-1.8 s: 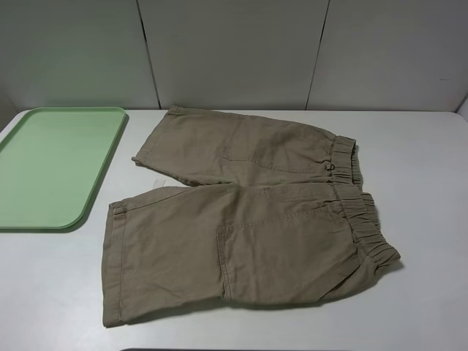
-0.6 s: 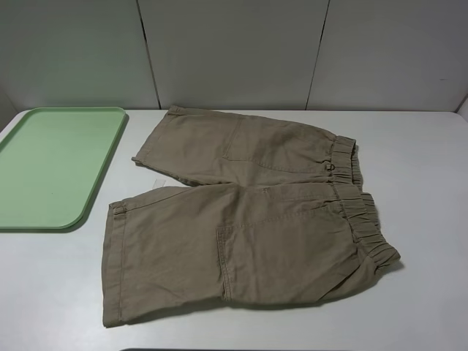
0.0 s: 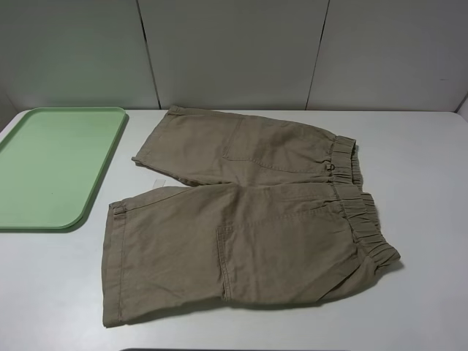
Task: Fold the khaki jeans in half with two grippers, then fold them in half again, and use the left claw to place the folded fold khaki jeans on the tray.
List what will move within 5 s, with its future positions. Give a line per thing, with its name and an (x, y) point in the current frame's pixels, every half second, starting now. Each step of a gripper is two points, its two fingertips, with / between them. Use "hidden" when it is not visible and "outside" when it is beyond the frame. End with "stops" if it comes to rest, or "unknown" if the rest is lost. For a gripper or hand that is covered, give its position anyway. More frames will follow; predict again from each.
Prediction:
khaki jeans: (244, 214) (244, 214) (244, 214) (244, 214) (244, 214) (244, 214) (244, 213) (245, 213) (246, 213) (245, 210) (239, 198)
left gripper: outside outside (82, 273)/(95, 196) (97, 277)/(110, 208) (115, 280)/(128, 220) (129, 288)/(140, 232) (141, 298)/(151, 247) (143, 289)/(150, 253) (145, 280)/(149, 259) (138, 265)/(140, 255) (111, 236)/(113, 227)
right gripper: outside (447, 299)/(408, 213) (372, 290)/(355, 212) (367, 301)/(342, 224) (375, 315)/(337, 237) (374, 314)/(336, 237) (372, 314)/(336, 238) (366, 302)/(342, 250) (360, 291)/(347, 263) (355, 277)/(351, 266) (354, 257)/(352, 247)

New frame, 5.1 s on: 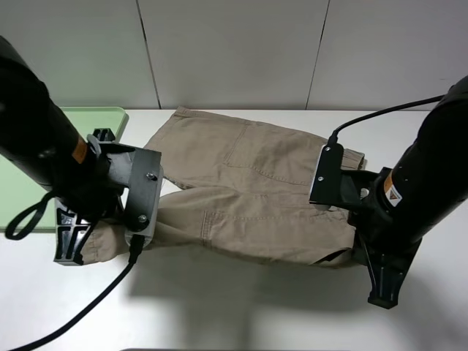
khaki jeans: (238, 196) (220, 219) (210, 222) (219, 213) (238, 212) (250, 211) (244, 207) (240, 206) stops
left gripper: (103, 230)/(106, 221) (38, 239)/(41, 228) (15, 227)/(18, 214) (54, 198)/(57, 187) (107, 175)/(110, 166) (144, 157)/(147, 150) (140, 155)/(142, 148) (150, 149)/(150, 133) (164, 142)/(162, 116) (143, 137)/(144, 111) (104, 128)/(109, 101)
right gripper: (355, 254)/(353, 244) (360, 279)/(358, 267) (358, 274)/(355, 261) (356, 240)/(354, 229) (362, 208)/(360, 199) (360, 184)/(358, 176) (345, 182)/(344, 174) (341, 188)/(339, 168) (333, 196)/(340, 165) (326, 189)/(355, 167) (326, 177)/(379, 167)

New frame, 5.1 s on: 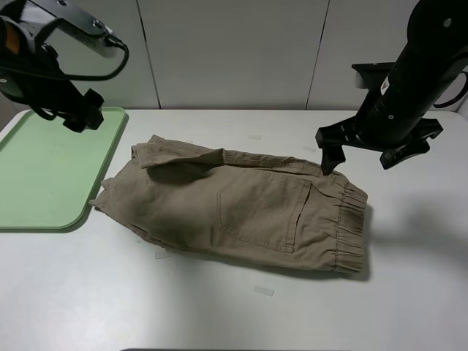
khaki jeans: (238, 206) (238, 206) (238, 206) (238, 206) (238, 204) (238, 204) (239, 201) (251, 194) (274, 181) (306, 177) (327, 157)
right gripper: (326, 174)/(385, 167) (321, 193)/(378, 188) (315, 211)/(370, 209) (312, 222)/(364, 221) (312, 224)/(360, 222) (316, 221)/(341, 219) (319, 213)/(332, 213) (333, 190)/(345, 188) (357, 165)/(368, 162) (391, 148)/(402, 145) (409, 114)/(421, 110)

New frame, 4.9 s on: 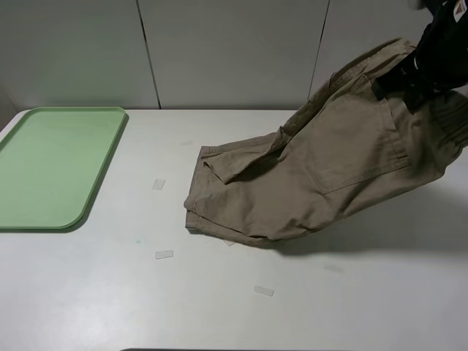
khaki jeans: (328, 154) (327, 166) (324, 167) (308, 171) (283, 180) (259, 188) (246, 191) (240, 193) stops
right gripper: (412, 111)/(423, 108) (401, 123)/(411, 119) (390, 121)/(399, 118) (353, 126)/(363, 125) (305, 131)/(314, 129) (256, 136)/(268, 134) (210, 140)/(260, 128) (208, 132)/(265, 109) outside outside outside

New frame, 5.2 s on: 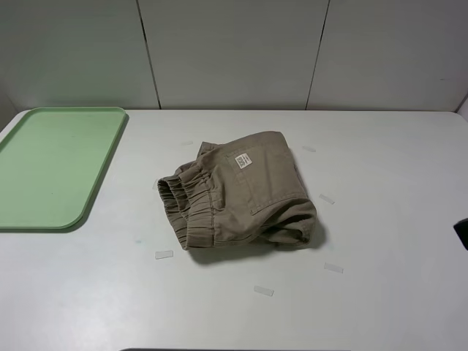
left gripper: outside outside outside outside outside outside outside outside outside (116, 160)/(56, 168) (183, 183)/(131, 187)

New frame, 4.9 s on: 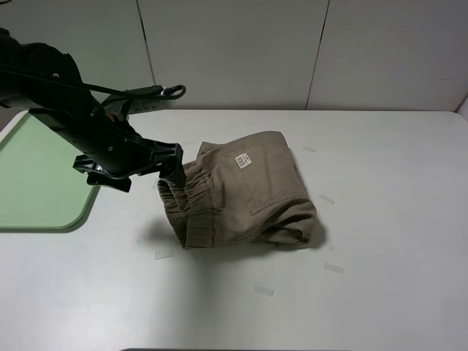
khaki jeans: (240, 193) (240, 193) (240, 193) (240, 193) (249, 192) (257, 194) (252, 194) (247, 193) (244, 192) (252, 186) (260, 181)
left gripper: (181, 186)/(129, 190) (194, 166)/(141, 173) (199, 170)/(146, 176) (224, 175)/(172, 177) (241, 190)/(190, 188) (229, 192)/(213, 190) (223, 183)/(211, 181) (218, 174)/(208, 171) (217, 165)/(205, 160) (232, 156)/(204, 148) (247, 148)/(204, 136)

